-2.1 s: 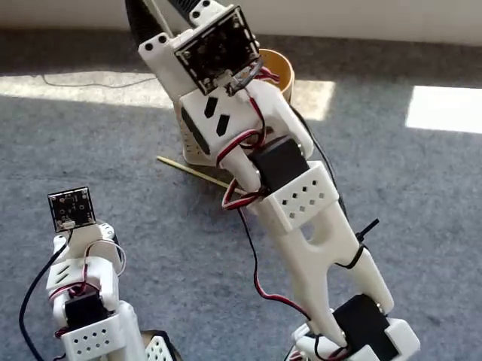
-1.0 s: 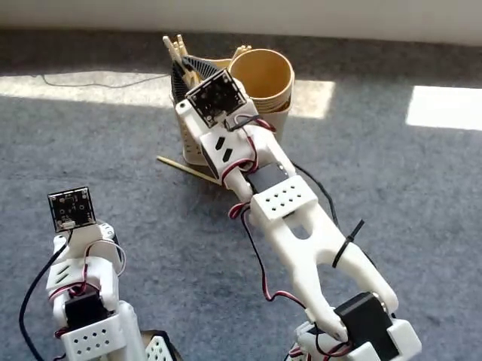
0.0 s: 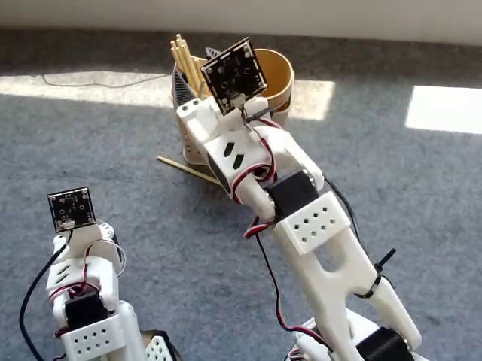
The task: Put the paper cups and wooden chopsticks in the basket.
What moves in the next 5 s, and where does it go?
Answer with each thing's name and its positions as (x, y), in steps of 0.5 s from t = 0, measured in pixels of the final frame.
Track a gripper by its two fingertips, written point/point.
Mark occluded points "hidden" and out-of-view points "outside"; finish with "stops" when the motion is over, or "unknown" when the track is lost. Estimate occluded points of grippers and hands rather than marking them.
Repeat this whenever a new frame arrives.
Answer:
wooden chopstick: (209, 179) (209, 179) hidden (210, 181) (213, 191) (216, 201) (219, 210) (220, 215) (218, 218) (212, 210) (195, 185)
right gripper: (175, 69)/(206, 48) (181, 162)/(211, 147) (198, 203)/(222, 185) (212, 204)/(230, 186) (215, 208)/(231, 192) (218, 212)/(231, 198) (217, 216)/(229, 202) (207, 216)/(218, 202) (207, 216)/(214, 208) (202, 206)/(207, 203) (184, 178)/(190, 174)

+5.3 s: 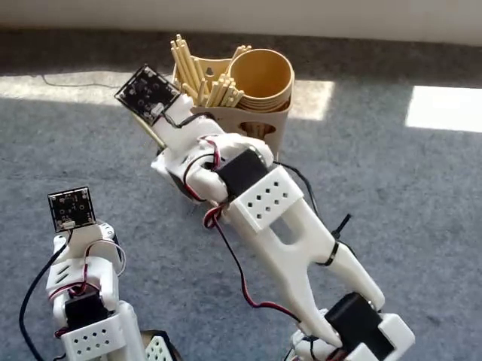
wooden chopstick: (185, 169) (187, 132) (190, 95) (192, 68) (193, 85) stops
left gripper: (96, 249)/(104, 247) (96, 249)/(104, 247) (96, 249)/(104, 247) (96, 249)/(104, 247) (96, 249)/(104, 247) (96, 249)/(104, 247) (102, 247)/(109, 246) (108, 244)/(115, 243) (110, 244)/(117, 243) (113, 249)/(120, 248) (118, 258)/(126, 258)
right gripper: (173, 162)/(180, 157) (176, 121)/(183, 116) (179, 80)/(186, 74) (180, 48)/(196, 38) (164, 44)/(174, 38) (157, 49)/(163, 45) (200, 95)/(206, 91) (254, 151)/(260, 147) (290, 179)/(296, 177) (305, 211)/(311, 210) (309, 250)/(316, 249)

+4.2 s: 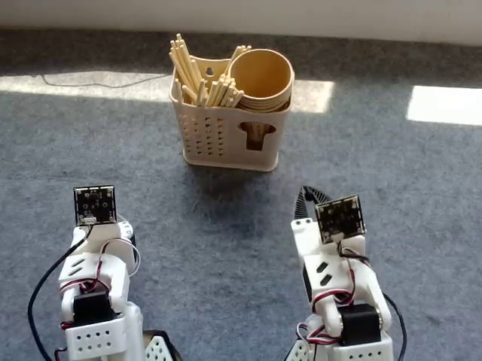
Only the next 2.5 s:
left gripper: (110, 244)/(117, 243) (115, 252)/(122, 252) (120, 262)/(127, 262) (123, 275)/(131, 275) stops
right gripper: (302, 188)/(308, 187) (307, 227)/(313, 225) (314, 260)/(321, 259) (330, 270)/(337, 270) (334, 271)/(341, 271) (334, 271)/(341, 271)

